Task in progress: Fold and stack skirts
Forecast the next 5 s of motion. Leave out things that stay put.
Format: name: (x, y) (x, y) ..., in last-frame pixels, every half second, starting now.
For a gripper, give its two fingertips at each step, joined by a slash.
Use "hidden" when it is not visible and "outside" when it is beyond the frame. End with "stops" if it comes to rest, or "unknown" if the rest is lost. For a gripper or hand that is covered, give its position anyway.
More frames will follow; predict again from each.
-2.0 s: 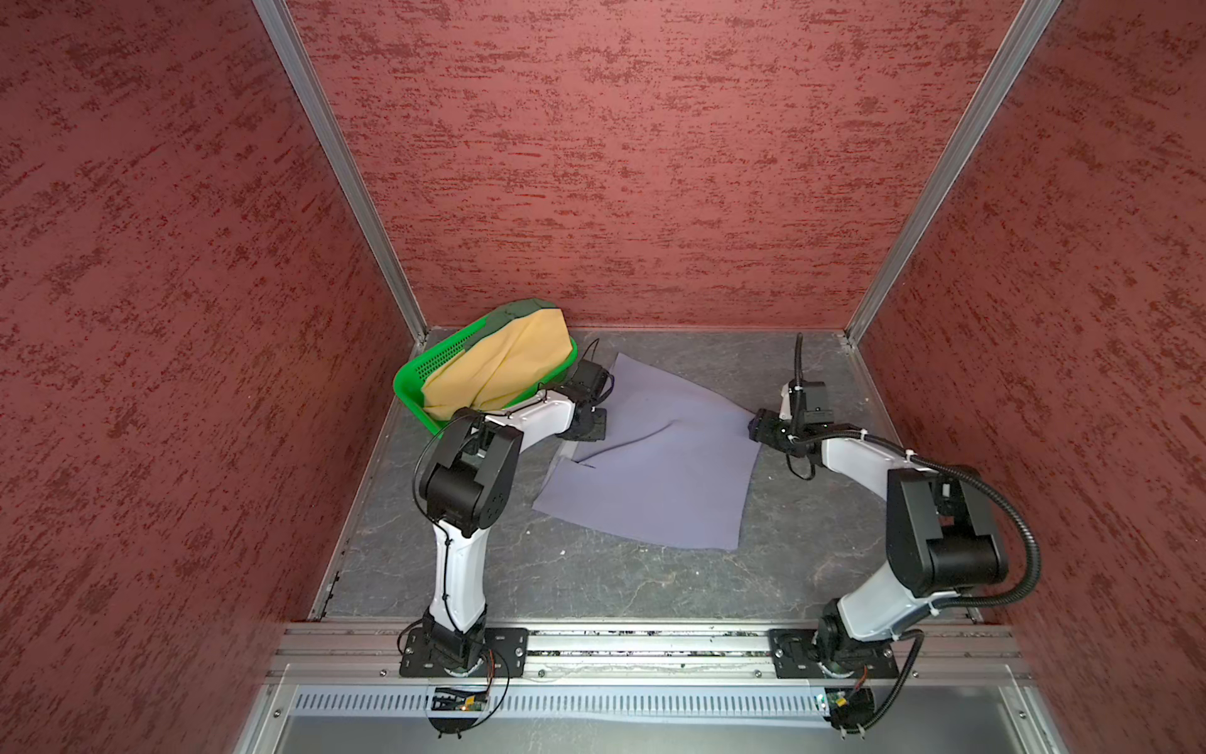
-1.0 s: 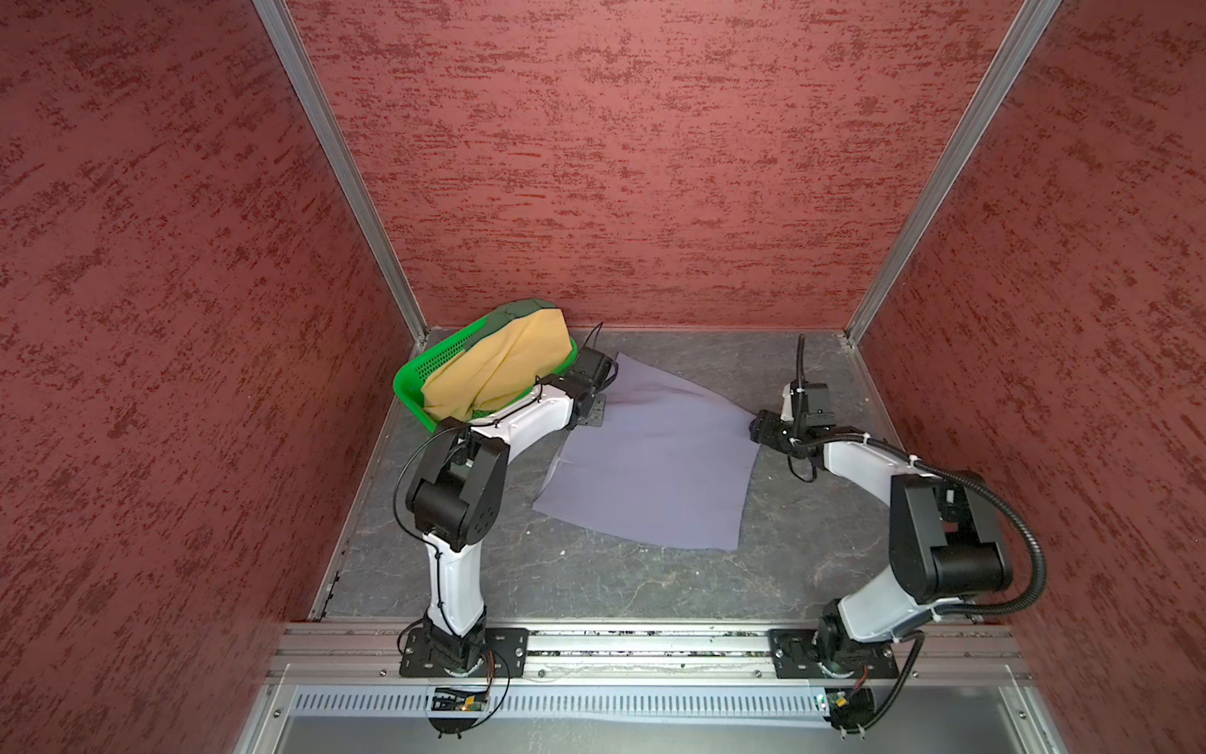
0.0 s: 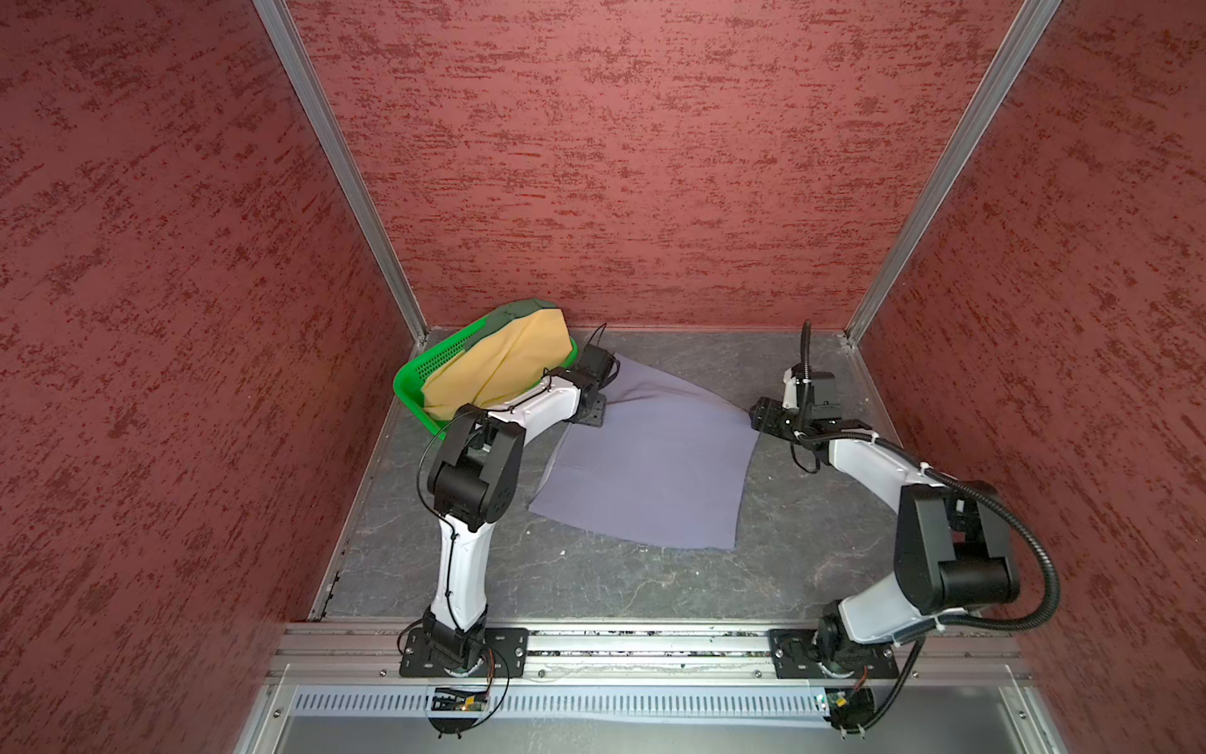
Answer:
robot's left gripper: (563, 408)/(592, 414) (557, 420)/(589, 425) (540, 480)/(568, 483) (531, 519)/(553, 513) (534, 515)/(555, 505) (532, 517)/(544, 512) (529, 506)/(530, 505) (524, 489)/(525, 488) (526, 484)/(527, 484) stops
robot's right gripper: (752, 411)/(780, 420) (720, 445)/(749, 431) (703, 466)/(725, 438) (696, 474)/(714, 443) (692, 481)/(707, 450) (690, 487)/(703, 456) (687, 505)/(697, 474) (683, 552)/(685, 524) (695, 564)/(695, 541) (698, 557)/(698, 546) (699, 552)/(699, 551)

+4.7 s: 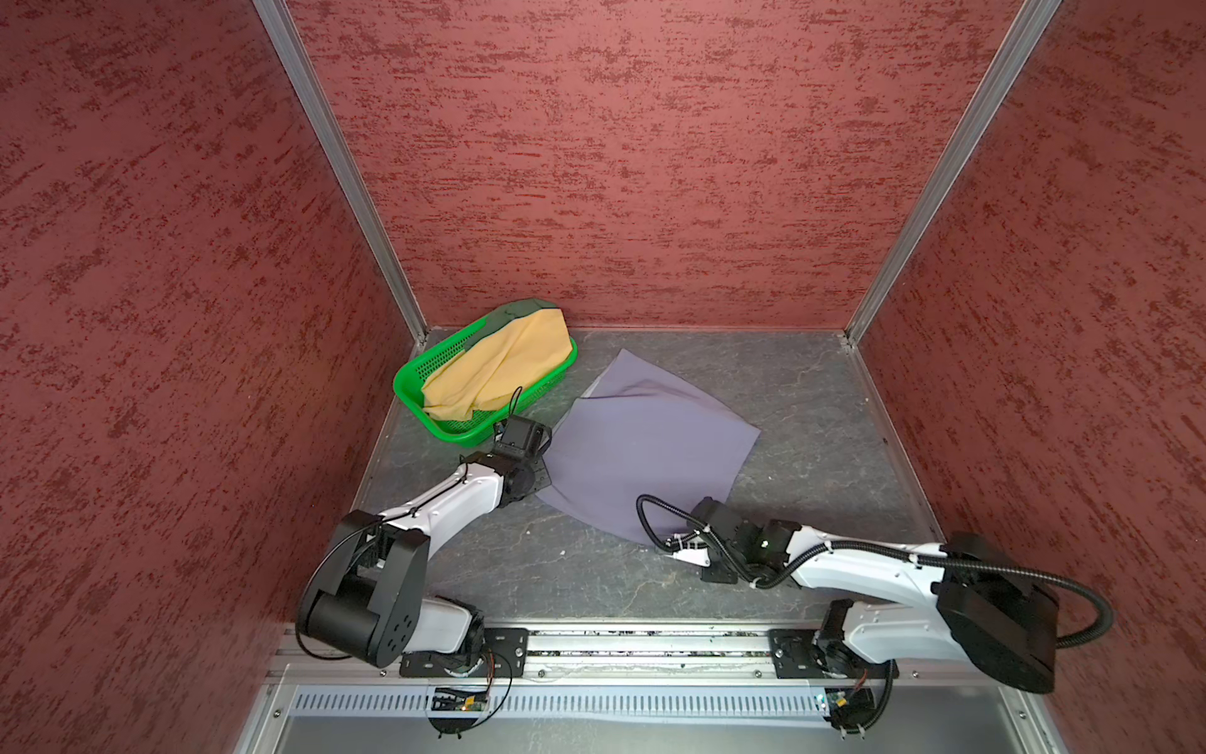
lavender skirt: (648, 456) (641, 461) (634, 462) (629, 455) (632, 443) (646, 437) (651, 431) stops
robot's left gripper: (528, 480)/(529, 479) (527, 469)/(527, 469) (514, 446)/(515, 446) (531, 412)/(532, 412) (562, 369)/(563, 369) (584, 364)/(585, 363) (594, 362)/(595, 362) (586, 366)/(605, 363) (598, 376)/(636, 379) (654, 394)/(688, 424) (687, 420)/(709, 463)
robot's right gripper: (697, 550)/(697, 549) (699, 559)/(699, 558) (687, 545)/(687, 545) (709, 501)/(709, 500) (725, 452)/(725, 451) (739, 439)/(739, 439) (741, 430)/(741, 429) (737, 411)/(746, 405) (738, 404)/(755, 392) (735, 435)/(749, 420) (740, 422)/(740, 422)

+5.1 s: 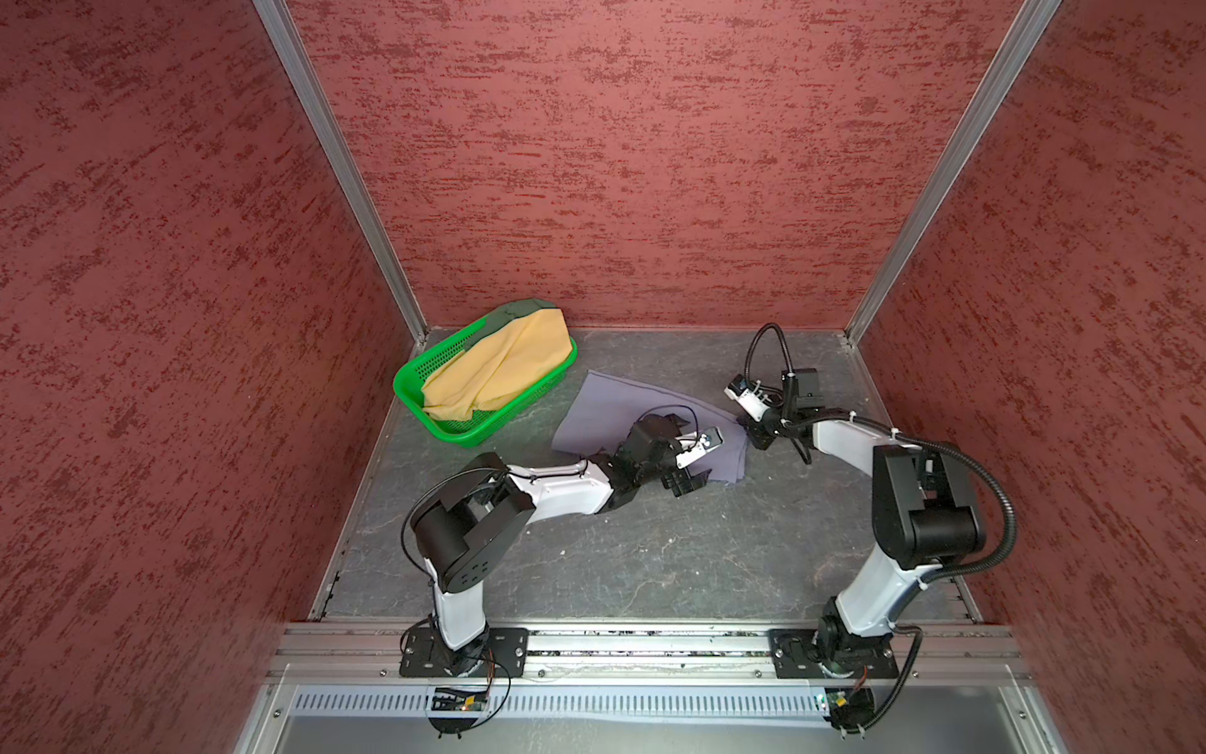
robot's left gripper: (690, 425)/(709, 470) (711, 444)/(720, 492) (724, 458)/(726, 504) (726, 468)/(724, 502) (726, 465)/(726, 472) (720, 452)/(721, 459) (731, 468)/(732, 475) (738, 485)/(739, 492) (739, 484)/(740, 491) (740, 478)/(742, 485) (750, 477)/(752, 484)
robot's right gripper: (740, 420)/(740, 420) (737, 431)/(743, 423) (738, 427)/(738, 427) (738, 414)/(739, 413) (735, 397)/(772, 382) (752, 379)/(788, 392) (741, 443)/(765, 465) (740, 462)/(753, 479) (744, 466)/(750, 473) (740, 466)/(755, 481) (741, 461)/(749, 470)

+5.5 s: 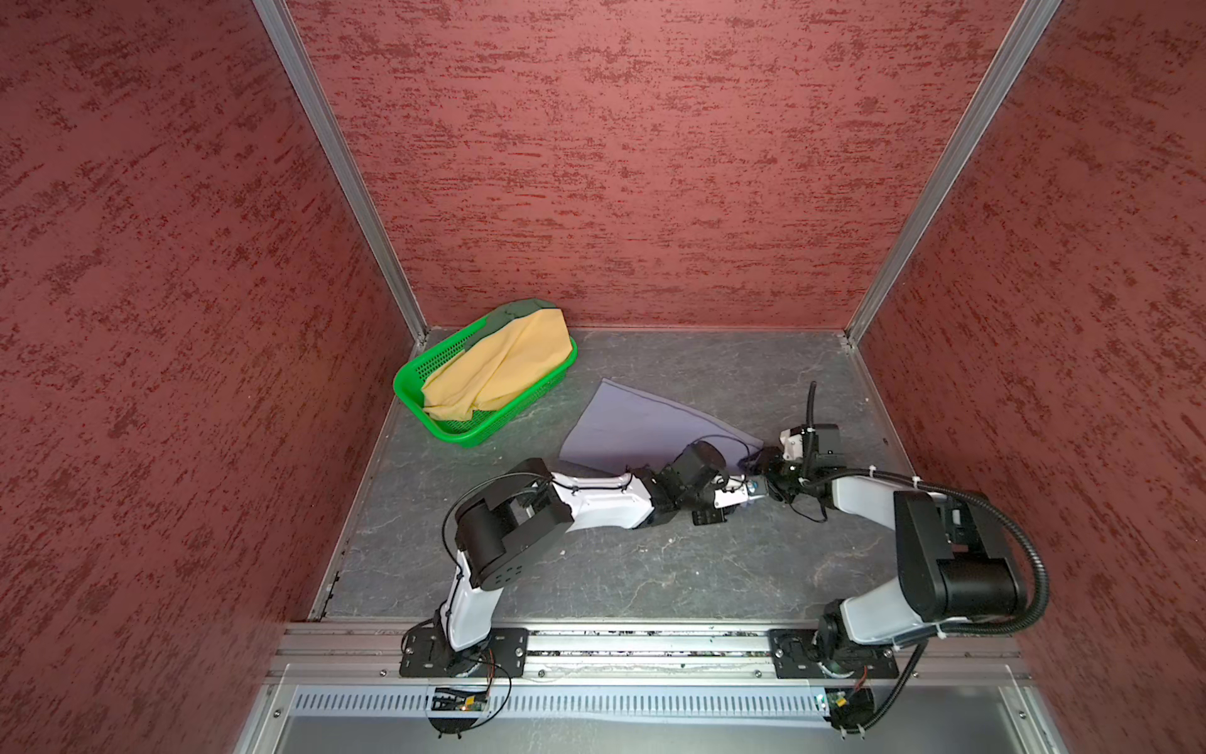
robot's left gripper: (735, 487)/(738, 504) (741, 504)/(740, 516) (734, 489)/(734, 516) (735, 481)/(736, 500) (734, 472)/(735, 500) (735, 463)/(738, 486) (733, 482)/(733, 483) (732, 473)/(732, 475) (737, 476)/(737, 478) (736, 470)/(740, 485) (699, 430)/(706, 438)
robot's right gripper: (740, 463)/(753, 477) (746, 460)/(766, 479) (747, 456)/(769, 475) (748, 447)/(771, 466) (753, 438)/(776, 456) (755, 439)/(778, 457) (755, 443)/(777, 462) (751, 449)/(773, 468) (742, 452)/(758, 471) (745, 461)/(746, 462) (755, 461)/(756, 463)

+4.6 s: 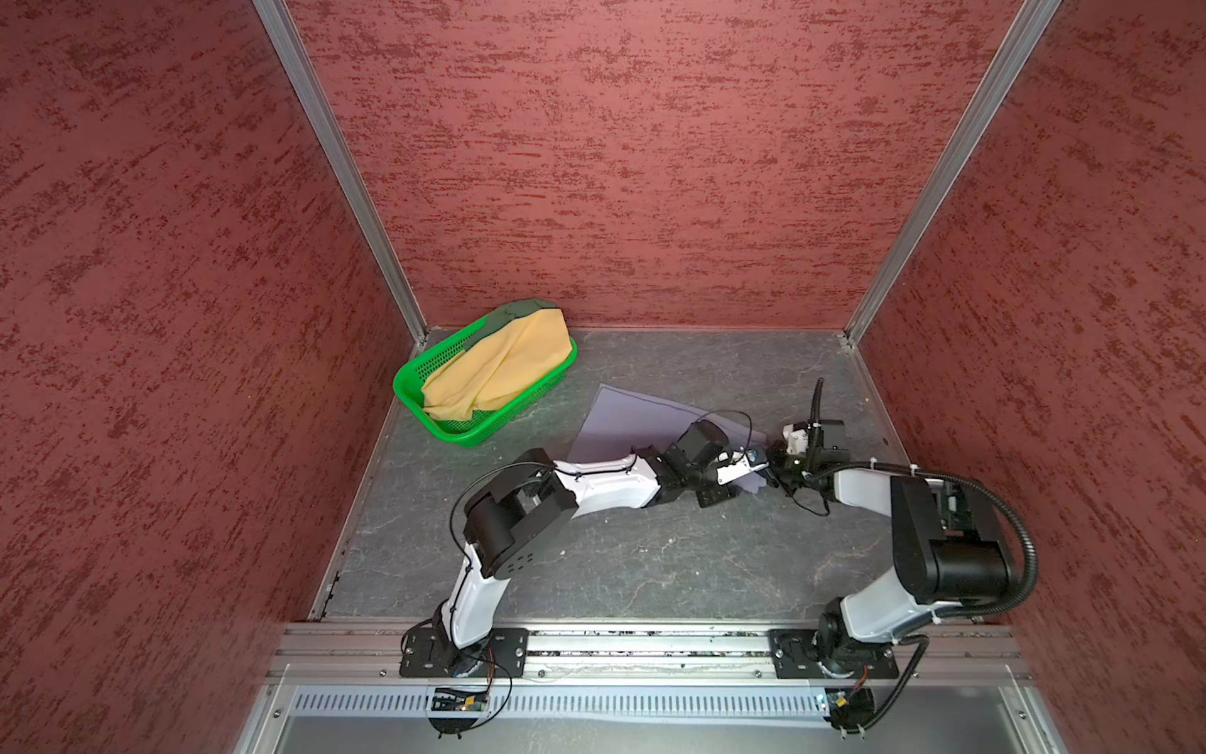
lavender skirt: (665, 437) (680, 445) (690, 448) (704, 447) (707, 446) (697, 443) (688, 439) stops
robot's left gripper: (731, 464)/(740, 489) (697, 440)/(701, 443) (711, 474)/(712, 475) (665, 439)/(678, 445) (636, 458)/(648, 462) (640, 456)/(652, 461) (642, 455)/(654, 460) (643, 455)/(655, 459) (641, 455)/(658, 462) (621, 455)/(641, 462) (655, 438)/(677, 448)
robot's right gripper: (746, 462)/(747, 463) (759, 460)/(760, 460) (770, 450)/(771, 451) (788, 439)/(790, 439) (782, 434)/(784, 434) (743, 416)/(744, 417) (700, 410)/(701, 411) (672, 416)/(674, 417) (658, 422)/(671, 427) (656, 421)/(673, 427) (690, 426)/(705, 431)

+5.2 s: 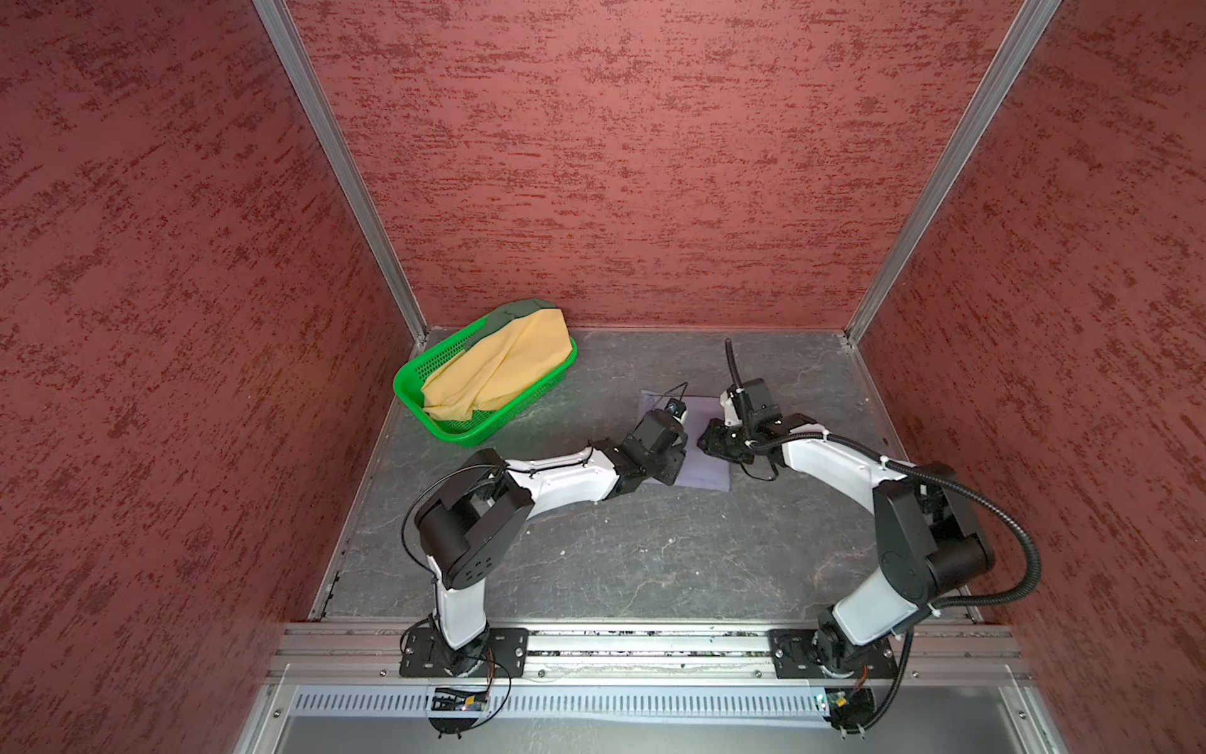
lavender skirt: (686, 443) (687, 447) (687, 449) (682, 449) (685, 447) (707, 434) (757, 402) (778, 383) stops
robot's left gripper: (661, 447)/(680, 456) (644, 477)/(658, 481) (631, 466)/(658, 474) (572, 445)/(604, 444) (555, 452)/(588, 449) (551, 452)/(584, 449) (548, 451)/(580, 447) (549, 445)/(581, 441) (550, 442)/(583, 439) (548, 416)/(584, 413) (512, 387)/(547, 380)
robot's right gripper: (698, 443)/(710, 447) (714, 476)/(720, 478) (707, 451)/(734, 456) (656, 438)/(694, 438) (642, 464)/(680, 457) (670, 456)/(702, 443) (719, 418)/(751, 401) (738, 394)/(764, 371) (741, 404)/(766, 379) (739, 405)/(773, 383) (729, 363)/(768, 356)

